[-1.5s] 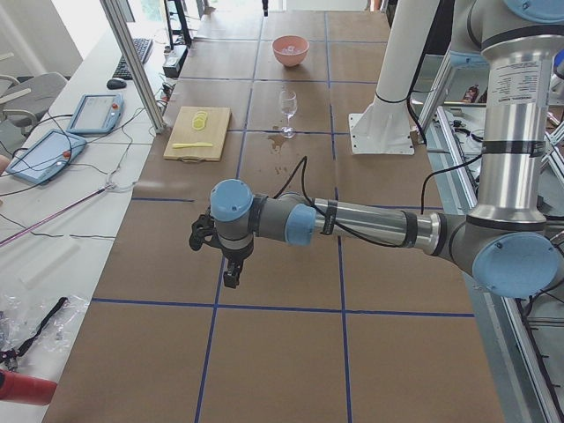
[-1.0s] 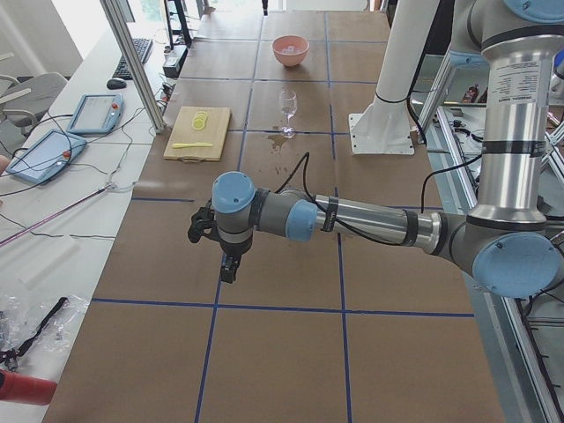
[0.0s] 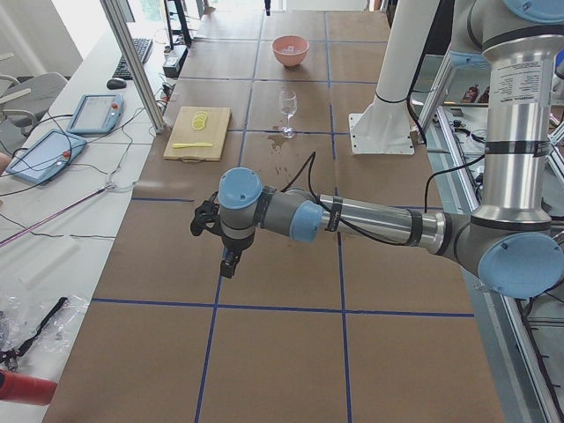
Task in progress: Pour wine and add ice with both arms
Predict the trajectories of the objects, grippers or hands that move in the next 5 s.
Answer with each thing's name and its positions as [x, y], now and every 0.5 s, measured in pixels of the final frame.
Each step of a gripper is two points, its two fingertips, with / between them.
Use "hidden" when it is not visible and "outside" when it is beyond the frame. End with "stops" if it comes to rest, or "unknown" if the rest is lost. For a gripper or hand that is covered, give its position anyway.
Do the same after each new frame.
robot's left gripper: [231, 273]/[244, 245] [223, 261]/[239, 235] [230, 241]/[246, 218] [258, 226]/[269, 204] [279, 209]/[288, 188] [295, 210]/[301, 189] [300, 216]/[304, 195] [290, 220]/[293, 200] [285, 220]/[288, 201] [283, 216]/[285, 205] [283, 214]/[285, 206]

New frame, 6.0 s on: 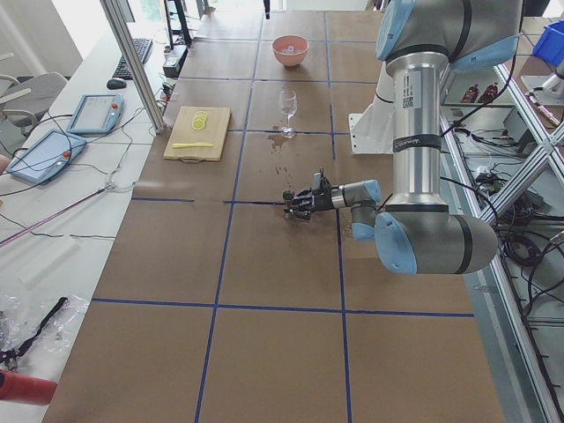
steel jigger: [288, 205] [288, 205] [287, 203] [288, 184] [289, 161] [288, 142] [284, 126] [281, 109] [281, 105] stops
robot's left gripper: [284, 211]/[285, 203] [283, 211]/[284, 204] [284, 209]/[285, 204] [285, 197]/[286, 192] [286, 166]/[287, 162] [285, 136]/[287, 132] [278, 122]/[280, 119] [275, 112]/[277, 111] [277, 108]/[279, 108] [277, 106]/[280, 107] [276, 103]/[278, 105]

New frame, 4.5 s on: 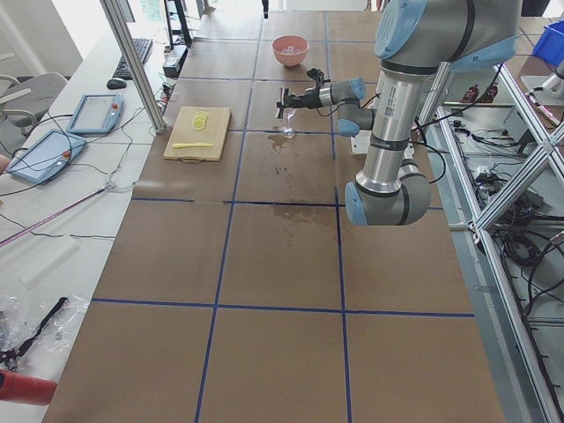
steel jigger: [282, 103] [281, 101] [280, 99] [280, 98] [279, 97] [279, 96] [279, 109] [279, 121] [278, 135] [278, 170] [279, 184]
robot's left gripper: [277, 106]/[280, 107] [276, 103]/[278, 105] [275, 102]/[277, 105] [273, 98]/[275, 102] [272, 98]/[274, 103] [273, 98]/[275, 102] [272, 95]/[275, 99] [271, 106]/[274, 108] [273, 136]/[275, 135] [274, 174]/[276, 171] [276, 198]/[278, 194]

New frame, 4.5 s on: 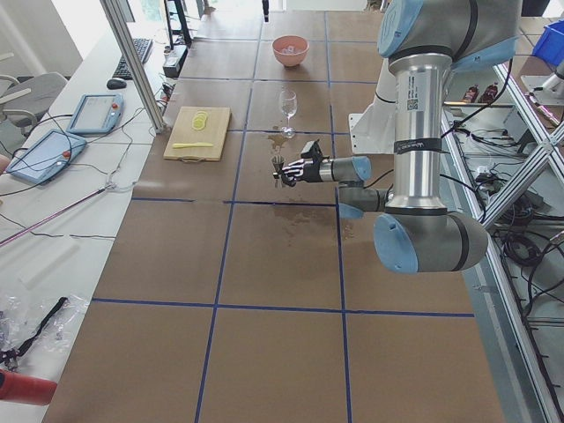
steel jigger: [278, 171] [279, 185] [280, 197] [282, 198] [284, 199] [286, 199] stops
robot's left gripper: [274, 175]/[276, 172] [276, 199]/[278, 195] [279, 204]/[280, 200] [283, 203]/[284, 199] [283, 203]/[285, 199] [283, 204]/[285, 198] [283, 207]/[287, 196] [290, 210]/[298, 193] [301, 221]/[312, 204] [295, 244]/[311, 229] [282, 266]/[300, 251]
robot's right gripper: [268, 26]/[268, 20] [269, 26]/[268, 21] [269, 26]/[268, 21] [268, 27]/[268, 21] [268, 27]/[268, 21] [268, 27]/[268, 21] [268, 27]/[268, 21] [268, 26]/[268, 20] [269, 28]/[269, 22] [277, 36]/[277, 30] [285, 46]/[287, 39]

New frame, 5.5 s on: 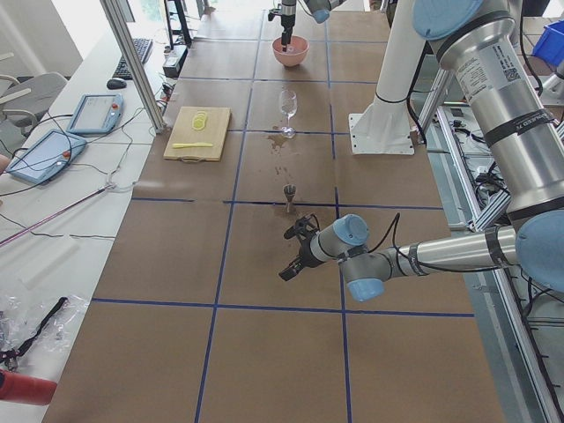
ice cube: [290, 49] [290, 49] [290, 49] [287, 54] [281, 63] [275, 72] [279, 79] [283, 86] [286, 91] [288, 94] [288, 104]
robot's left gripper: [281, 275]/[298, 259] [281, 274]/[296, 257] [280, 272]/[295, 254] [278, 271]/[291, 253] [276, 269]/[290, 250] [275, 269]/[289, 250] [274, 268]/[287, 248] [274, 268]/[287, 248] [273, 268]/[287, 248] [274, 269]/[287, 250] [276, 272]/[291, 253]
robot's right gripper: [287, 55]/[290, 48] [290, 56]/[293, 49] [292, 55]/[294, 52] [291, 52]/[291, 50] [278, 55]/[279, 54] [277, 79]/[280, 78] [277, 92]/[280, 91] [282, 93]/[285, 93] [288, 93]/[290, 92] [285, 91]/[293, 89] [279, 72]/[289, 69]

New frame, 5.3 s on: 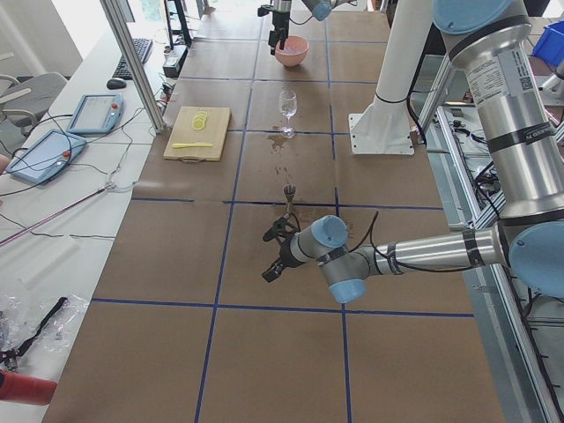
robot's left gripper: [260, 276]/[276, 258] [219, 284]/[238, 263] [232, 282]/[245, 255] [236, 277]/[249, 249] [234, 292]/[247, 264] [229, 296]/[243, 268] [232, 295]/[245, 267] [234, 297]/[247, 268] [241, 297]/[253, 267] [247, 298]/[257, 268] [246, 292]/[256, 262]
robot's right gripper: [273, 54]/[281, 49] [265, 30]/[269, 24] [266, 24]/[267, 17] [267, 23]/[267, 16] [266, 23]/[266, 16] [267, 23]/[267, 16] [269, 23]/[268, 17] [276, 25]/[276, 19] stops

